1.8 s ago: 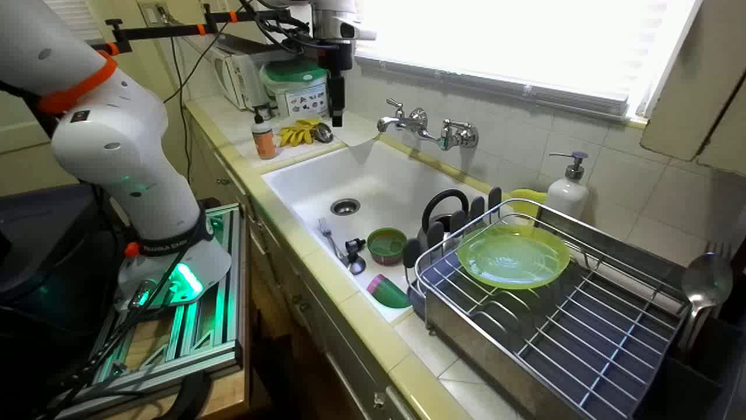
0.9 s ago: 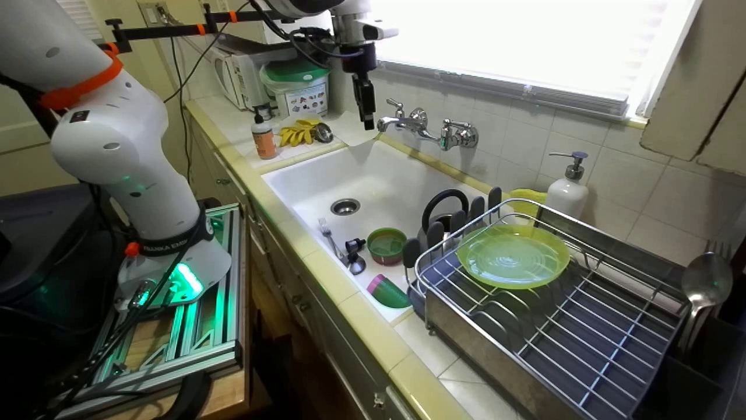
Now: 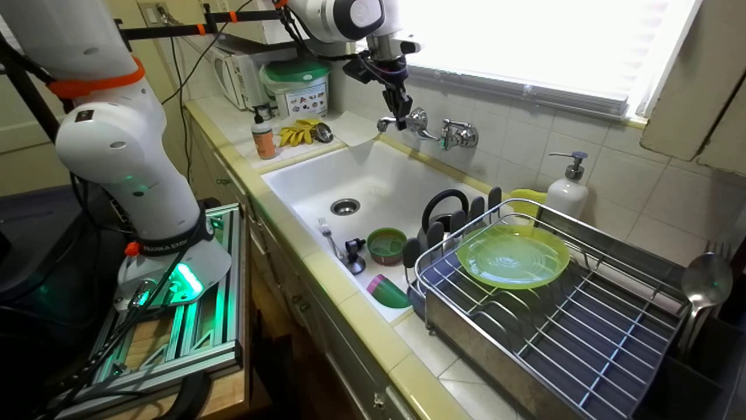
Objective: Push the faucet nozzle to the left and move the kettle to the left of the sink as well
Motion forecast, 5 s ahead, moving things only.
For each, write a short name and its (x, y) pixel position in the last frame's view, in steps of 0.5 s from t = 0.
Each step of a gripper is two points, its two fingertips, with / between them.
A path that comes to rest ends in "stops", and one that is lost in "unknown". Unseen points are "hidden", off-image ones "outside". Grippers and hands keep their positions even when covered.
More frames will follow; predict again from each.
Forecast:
gripper: (403, 130)/(403, 129) (396, 127)/(396, 127) (388, 123)/(388, 123) (387, 119)/(387, 119) (388, 124)/(387, 124) (399, 140)/(397, 139) (419, 154)/(406, 149) (426, 155)/(404, 148) (427, 158)/(405, 150) (440, 174)/(419, 166) (445, 190)/(426, 180)

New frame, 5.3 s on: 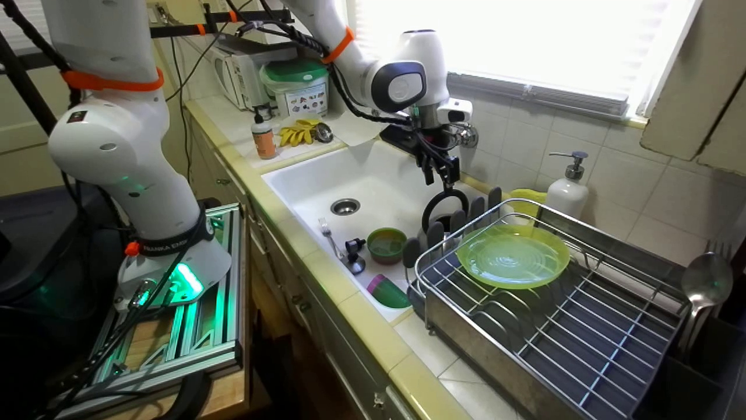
steel kettle with black handle: (444, 237) (444, 237) (444, 237) (445, 236) (447, 233) (446, 222) (437, 211) (427, 200) (409, 190) (394, 176) (392, 178)
gripper: (448, 194)/(430, 184) (447, 199)/(438, 194) (448, 200)/(442, 197) (448, 199)/(443, 197) (449, 195)/(444, 192) (447, 186)/(441, 184) (439, 170)/(433, 168) (428, 157)/(421, 155) (411, 149)/(405, 147) (398, 136)/(391, 134) (397, 138)/(390, 137)

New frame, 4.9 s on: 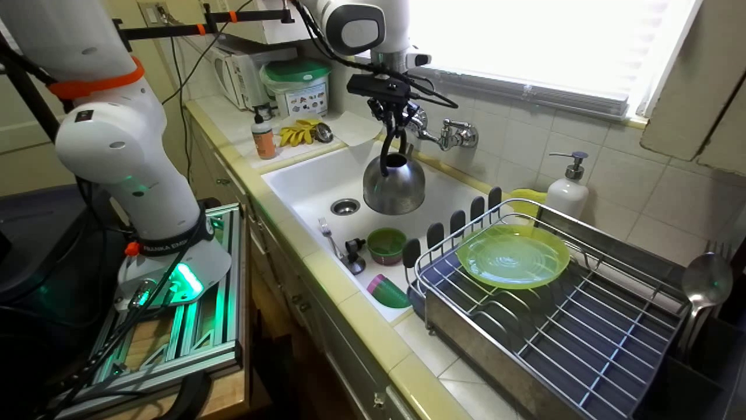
steel kettle with black handle: (394, 177) (376, 180) (369, 184) (366, 190) (368, 196) stops
gripper: (397, 137)/(391, 136) (381, 143)/(375, 142) (373, 146)/(367, 145) (371, 154)/(365, 152) (372, 159)/(366, 158) (371, 164)/(365, 163) (370, 166)/(364, 165) (370, 166)/(364, 165) (372, 165)/(361, 164) (381, 156)/(357, 153) (372, 135)/(348, 130)

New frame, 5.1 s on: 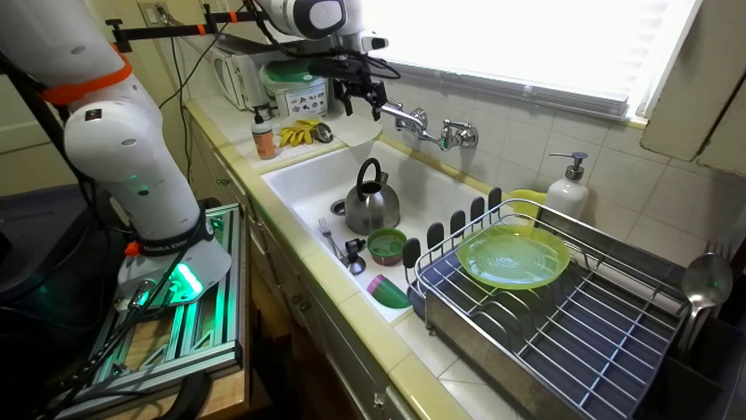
gripper: (376, 121)/(351, 117) (390, 91)/(373, 90) (386, 99)/(386, 99) (386, 104)/(386, 104) (385, 105)/(384, 105) (384, 106)/(384, 106) (383, 106)/(383, 106) (380, 106)/(379, 106) (379, 106)/(379, 106) (385, 102)/(385, 102) (383, 110)/(382, 110)

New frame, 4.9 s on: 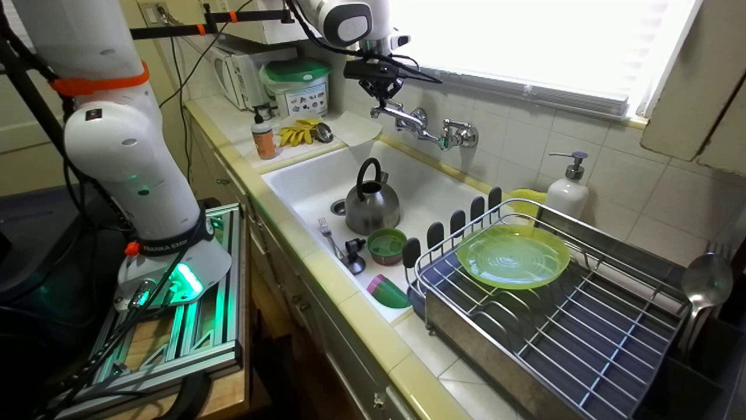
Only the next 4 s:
gripper: (384, 108)/(383, 108) (382, 110)/(382, 110) (379, 111)/(379, 111) (378, 111)/(378, 111) (377, 113)/(376, 112) (376, 113)/(375, 112) (368, 104)/(351, 101) (350, 92)/(323, 82) (339, 67)/(313, 59)

